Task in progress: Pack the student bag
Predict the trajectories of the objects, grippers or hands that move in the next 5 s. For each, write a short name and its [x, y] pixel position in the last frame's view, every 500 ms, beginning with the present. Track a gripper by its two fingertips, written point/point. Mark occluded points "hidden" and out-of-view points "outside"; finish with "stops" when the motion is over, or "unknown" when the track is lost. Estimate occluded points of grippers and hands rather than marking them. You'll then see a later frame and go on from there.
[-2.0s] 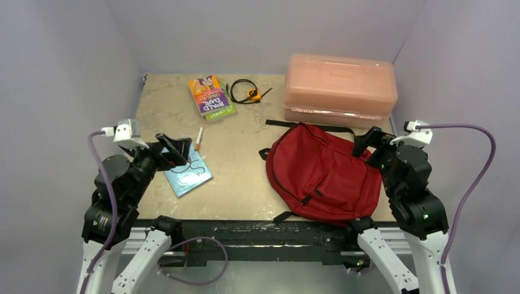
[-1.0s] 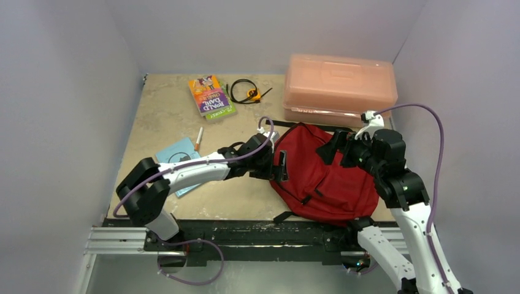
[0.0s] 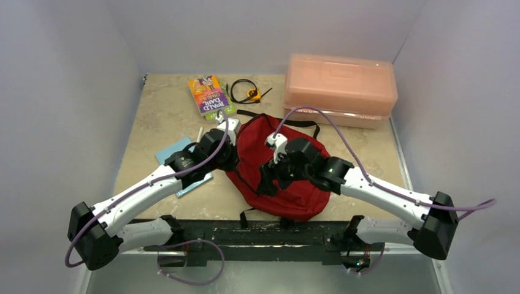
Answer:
red backpack: [279, 168] [278, 169] [267, 161] [269, 162] [269, 162] [269, 162] [271, 162] [275, 174] [271, 172] [273, 176] [271, 178]
robot's left gripper: [239, 160]/[240, 160] [239, 161]/[239, 161] [251, 136]/[252, 136] [255, 136]/[255, 137] [255, 134]/[256, 135] [255, 132]/[255, 133] [255, 133]/[255, 133] [213, 132]/[234, 139] [217, 164]/[233, 166] [210, 163]/[228, 162] [215, 180]/[233, 180]
robot's right gripper: [257, 190]/[270, 178] [257, 193]/[266, 184] [253, 180]/[255, 176] [259, 181]/[264, 173] [253, 182]/[255, 180] [254, 188]/[256, 186] [256, 183]/[256, 183] [248, 162]/[248, 162] [241, 159]/[241, 159] [242, 180]/[243, 179] [249, 197]/[259, 186]

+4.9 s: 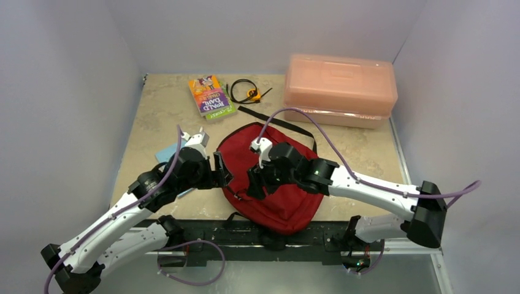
red backpack: [271, 178] [275, 177] [273, 176] [269, 174] [266, 171] [266, 174] [270, 176] [274, 178] [277, 179] [281, 178] [283, 178]
robot's left gripper: [214, 177]/[233, 176] [232, 189]/[244, 193] [237, 188]/[245, 192] [235, 189]/[235, 189] [226, 176]/[227, 176] [228, 174]/[228, 174] [228, 173]/[228, 173] [196, 159]/[197, 158] [212, 151]/[216, 151] [217, 178]/[233, 180] [232, 180]/[246, 186]
robot's right gripper: [247, 194]/[256, 184] [249, 215]/[258, 202] [249, 215]/[258, 202] [248, 215]/[259, 203] [240, 205]/[253, 191] [228, 193]/[242, 176] [235, 186]/[237, 184] [250, 200]/[250, 199] [262, 199]/[262, 199] [268, 197]/[268, 197] [272, 196]/[272, 196]

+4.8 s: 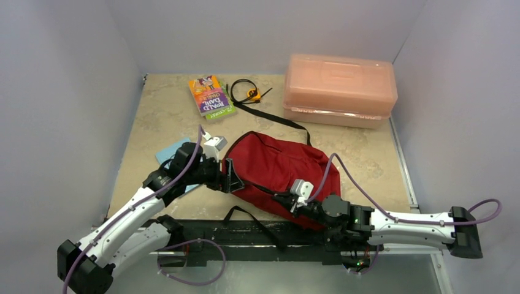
robot's left gripper: [229, 180]/[244, 185] [234, 181]/[241, 186] [237, 174]/[247, 181] [245, 171]/[245, 171] [231, 169]/[231, 169] [230, 175]/[230, 176] [217, 170]/[218, 171] [227, 163]/[228, 163] [233, 175]/[233, 175] [235, 177]/[235, 177] [236, 178]/[236, 178]
robot's right gripper: [272, 196]/[272, 195] [274, 195]/[274, 194] [276, 193]/[277, 193] [278, 192]/[278, 192] [258, 193]/[267, 178] [235, 186]/[244, 173] [239, 180]/[239, 180] [261, 177]/[261, 177] [247, 185]/[251, 169] [248, 190]/[253, 177] [256, 183]/[263, 173]

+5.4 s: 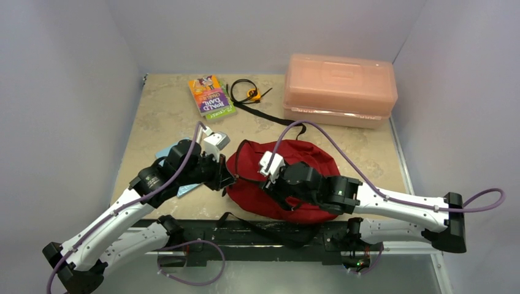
red backpack: [284, 181] [284, 182] [284, 183] [274, 186] [272, 187] [271, 188] [272, 190] [272, 191] [272, 192] [270, 191] [267, 191]
robot's left gripper: [235, 179]/[236, 179] [237, 180]/[238, 181] [238, 181]/[239, 182] [220, 165]/[221, 165] [223, 152]/[223, 153] [236, 161]/[236, 161] [234, 162]/[234, 162] [231, 162]/[232, 162] [224, 164]/[225, 164] stops
robot's right gripper: [262, 186]/[271, 171] [260, 189]/[267, 174] [250, 178]/[250, 178] [254, 185]/[254, 185] [261, 185]/[261, 185] [253, 194]/[254, 192] [246, 213]/[256, 190] [240, 199]/[257, 185] [267, 181]/[267, 181] [242, 193]/[256, 180] [233, 184]/[252, 166]

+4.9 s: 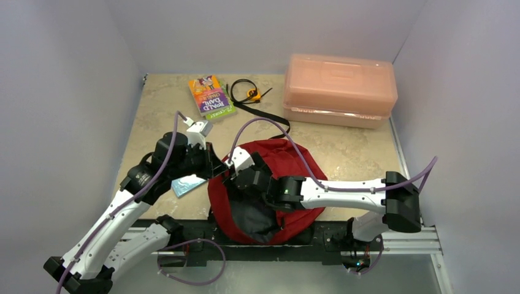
red backpack: [267, 191] [267, 192] [266, 193] [266, 193] [273, 191] [279, 189] [285, 186] [297, 179] [303, 176] [295, 181] [292, 182]
robot's left gripper: [227, 167]/[228, 167] [226, 167]/[227, 168] [226, 169]/[226, 169] [221, 167]/[222, 167] [237, 150]/[238, 150] [257, 127]/[258, 127] [226, 114]/[245, 115] [189, 158]/[212, 156] [182, 167]/[206, 160] [180, 138]/[198, 122] [186, 108]/[196, 90]
robot's right gripper: [233, 184]/[252, 167] [233, 197]/[247, 174] [233, 184]/[249, 164] [242, 180]/[242, 180] [254, 175]/[254, 175] [276, 161]/[276, 161] [285, 139]/[285, 139] [312, 132]/[312, 132] [293, 132]/[293, 132] [278, 142]/[278, 142] [287, 139]/[287, 139]

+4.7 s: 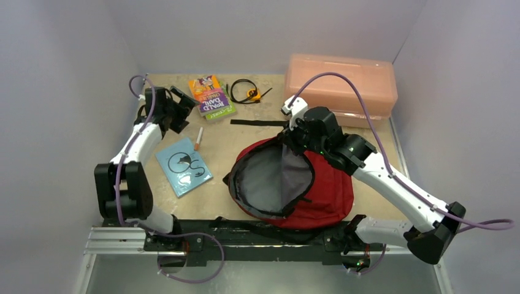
orange and purple Roald Dahl book: [208, 95] [208, 95] [209, 94] [208, 94] [202, 94] [223, 107] [238, 146] [251, 178] [268, 188] [290, 183] [301, 183]
robot's left gripper: [188, 122]/[199, 103] [189, 111]/[198, 93] [199, 110]/[204, 101] [203, 112]/[205, 107] [194, 106]/[195, 103] [200, 111]/[202, 110] [214, 171]/[216, 172] [225, 182]/[227, 182] [245, 179]/[247, 180] [267, 171]/[269, 171] [283, 171]/[285, 171]
robot's right gripper: [283, 140]/[283, 140] [289, 141]/[289, 141] [290, 142]/[290, 142] [290, 142]/[290, 142] [292, 141]/[292, 141] [299, 136]/[299, 136] [295, 134]/[295, 134] [291, 136]/[291, 136] [280, 141]/[280, 141] stops

